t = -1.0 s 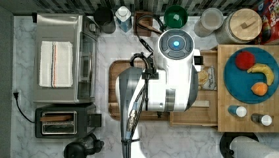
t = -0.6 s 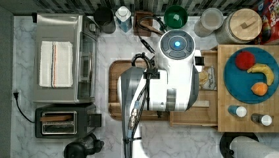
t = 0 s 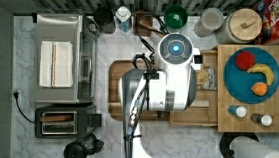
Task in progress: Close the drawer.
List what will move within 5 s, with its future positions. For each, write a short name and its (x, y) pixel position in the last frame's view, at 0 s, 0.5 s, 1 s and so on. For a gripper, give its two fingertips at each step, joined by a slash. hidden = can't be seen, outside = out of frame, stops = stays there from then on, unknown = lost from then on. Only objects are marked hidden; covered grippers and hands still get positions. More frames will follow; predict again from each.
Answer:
wooden drawer with black handle: (193, 88) (193, 88) (193, 88) (193, 88) (193, 88) (193, 88) (194, 88) (197, 88) (206, 88) (221, 88) (233, 88)
bag of potato chips: (197, 79) (197, 79) (197, 79) (197, 79) (197, 79) (197, 79) (198, 79) (201, 79) (209, 79) hidden hidden
pale wooden block: (197, 103) (197, 103) (197, 103) (197, 103) (197, 103) (197, 103) (198, 103) (201, 103) (209, 103) hidden hidden
robot gripper: (163, 65)/(163, 68) (151, 65)/(152, 68) (139, 68)/(141, 70) (135, 69)/(137, 72) (141, 72)/(143, 75) (148, 74)/(150, 77) (154, 77)/(155, 80) (158, 80)/(160, 83) (168, 82)/(169, 85) (186, 84)/(188, 86) (201, 84)/(202, 87)

